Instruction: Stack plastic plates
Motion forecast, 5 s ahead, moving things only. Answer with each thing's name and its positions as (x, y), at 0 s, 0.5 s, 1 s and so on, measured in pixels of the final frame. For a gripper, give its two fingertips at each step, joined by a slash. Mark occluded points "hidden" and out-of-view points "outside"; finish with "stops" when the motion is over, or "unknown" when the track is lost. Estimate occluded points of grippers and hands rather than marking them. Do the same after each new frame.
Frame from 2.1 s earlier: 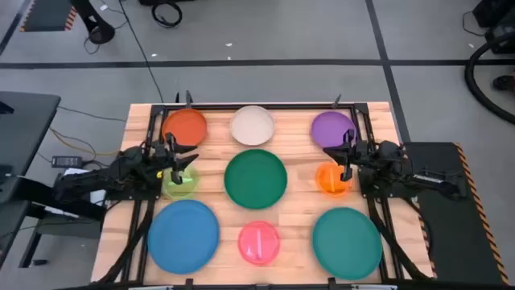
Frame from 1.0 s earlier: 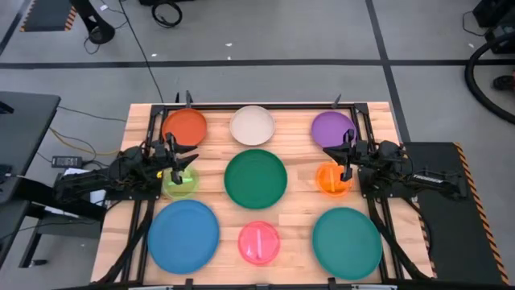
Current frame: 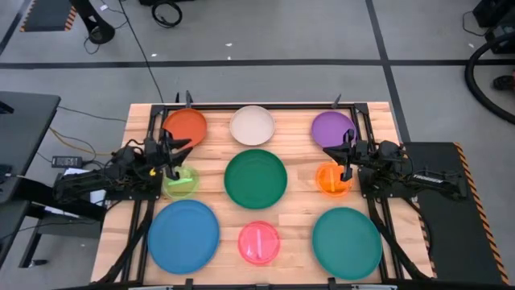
translucent pink plate: (259, 242) (259, 242) (259, 242) (259, 242) (259, 242) (259, 242) (259, 242) (259, 242) (259, 242) (259, 247) (258, 258)
robot's left gripper: (192, 141)/(194, 148) (205, 141)/(209, 149) (211, 134)/(219, 140) (197, 126)/(207, 132) (222, 162)/(229, 170) (224, 171)/(232, 177) (224, 177)/(231, 178) (225, 179)/(231, 179) (226, 180)/(231, 180) (228, 180)/(230, 180) (231, 178)/(231, 178)

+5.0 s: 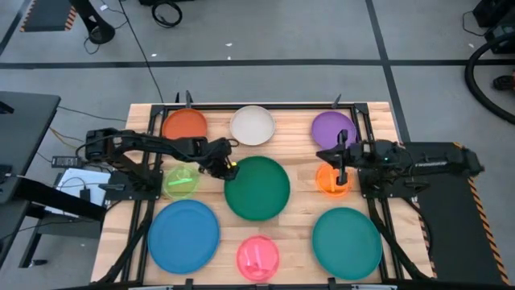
large green plate: (257, 188) (247, 168) (245, 161) (245, 156) (249, 153) (260, 156) (294, 178) (327, 205) (349, 240) (350, 238) (346, 236)
robot's left gripper: (231, 178)/(231, 178) (219, 162)/(219, 162) (216, 143)/(217, 143) (218, 144)/(218, 145) (219, 145)/(220, 145) (220, 135)/(226, 138) (215, 126)/(222, 131) (218, 140)/(225, 146) (239, 172)/(243, 181) (238, 189)/(240, 198) (237, 188)/(240, 198)
robot's right gripper: (314, 154)/(314, 152) (289, 179)/(288, 167) (274, 179)/(270, 167) (271, 178)/(266, 169) (268, 177)/(267, 176) (274, 178)/(273, 177) (292, 199)/(292, 198) (325, 244)/(325, 243) (348, 265)/(348, 264) (348, 268)/(348, 267) (341, 268)/(341, 267)

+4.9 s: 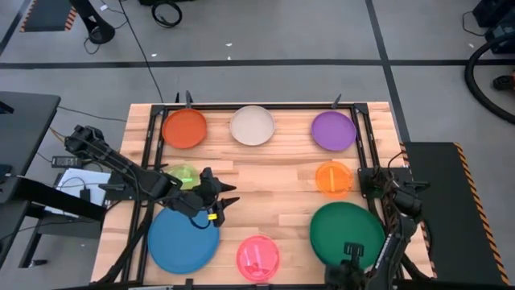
large green plate: (348, 236) (341, 235) (338, 232) stops
robot's left gripper: (237, 188)/(240, 198) (237, 188)/(240, 198) (236, 189)/(240, 198) (238, 189)/(241, 198) (254, 196)/(258, 206) (238, 201)/(242, 211) (233, 198)/(236, 206) (236, 191)/(238, 197) (236, 190)/(238, 195) stops
robot's right gripper: (344, 267)/(344, 267) (336, 272)/(336, 269) (342, 274)/(342, 264) (330, 275)/(330, 263) (304, 225)/(305, 215) (290, 199)/(291, 188) (268, 173)/(267, 162) (265, 151)/(264, 141) (266, 146)/(264, 137) (265, 144)/(264, 139) (260, 143)/(260, 143)

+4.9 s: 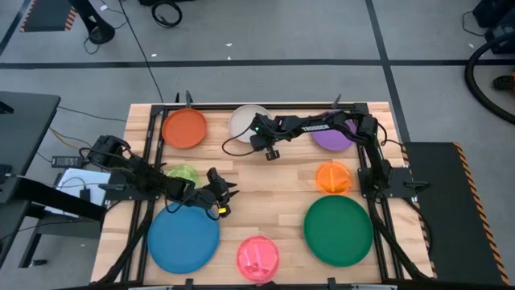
white plate: (250, 123) (268, 143) (292, 171) (316, 198) (340, 226) (342, 234) stops
robot's left gripper: (237, 185)/(239, 191) (237, 184)/(239, 190) (239, 176)/(241, 181) (241, 166)/(244, 171) (241, 166)/(244, 171) (242, 168)/(245, 173) (245, 172)/(247, 178) stops
robot's right gripper: (260, 142)/(260, 142) (273, 165)/(273, 165) (319, 222)/(319, 222) (339, 245)/(339, 245) (338, 255)/(339, 252) (327, 254)/(329, 243) (311, 177)/(317, 166) (310, 149)/(316, 141) (318, 144)/(323, 139) (319, 140)/(321, 138) (318, 140)/(319, 139)

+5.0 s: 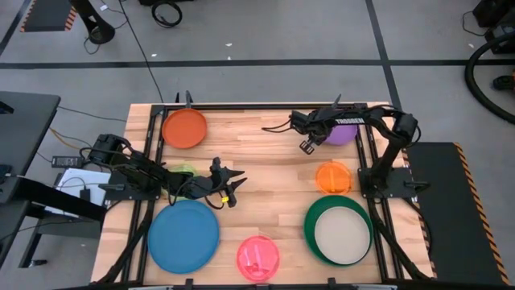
purple plate: (335, 126) (327, 147) (340, 215) (348, 226) stops
robot's left gripper: (244, 172)/(247, 178) (244, 172)/(247, 178) (245, 171)/(248, 177) (247, 177)/(249, 183) (245, 193)/(246, 199) (244, 196)/(245, 201) (242, 204)/(243, 210) (245, 190)/(246, 196) (221, 147)/(226, 151) (208, 135)/(213, 138) (203, 135)/(208, 138)
robot's right gripper: (318, 140)/(319, 139) (312, 163)/(313, 162) (335, 236)/(335, 235) (347, 247)/(347, 246) (348, 258)/(347, 251) (322, 212)/(325, 200) (302, 202)/(307, 194) (303, 206)/(307, 196) (304, 213)/(307, 202) (302, 216)/(305, 206) (301, 221)/(303, 211)

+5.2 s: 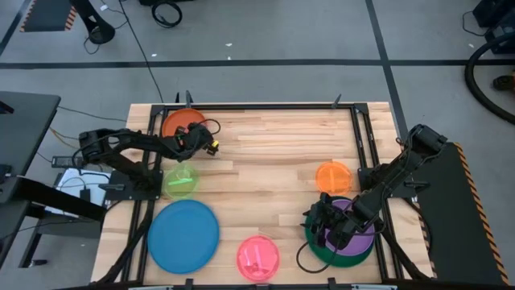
red-orange plate: (184, 128) (183, 126) (183, 127) (212, 146) (241, 165) (252, 178) (258, 191) (265, 204) (268, 207) (270, 208) (271, 204)
robot's left gripper: (201, 133)/(206, 136) (201, 134)/(206, 135) (198, 138)/(202, 141) (209, 148)/(209, 148) (246, 180)/(246, 181) (255, 226)/(255, 226) (261, 229)/(261, 229) (262, 229)/(262, 229) (266, 228)/(266, 228) (265, 225)/(265, 228) (256, 209)/(253, 221)
robot's right gripper: (301, 225)/(303, 215) (299, 227)/(301, 217) (296, 229)/(298, 219) (298, 238)/(297, 227) (293, 230)/(291, 218) (289, 238)/(284, 226) (287, 239)/(282, 228) (285, 228)/(280, 217) (286, 227)/(282, 218) (285, 223)/(284, 222) (290, 221)/(289, 220)

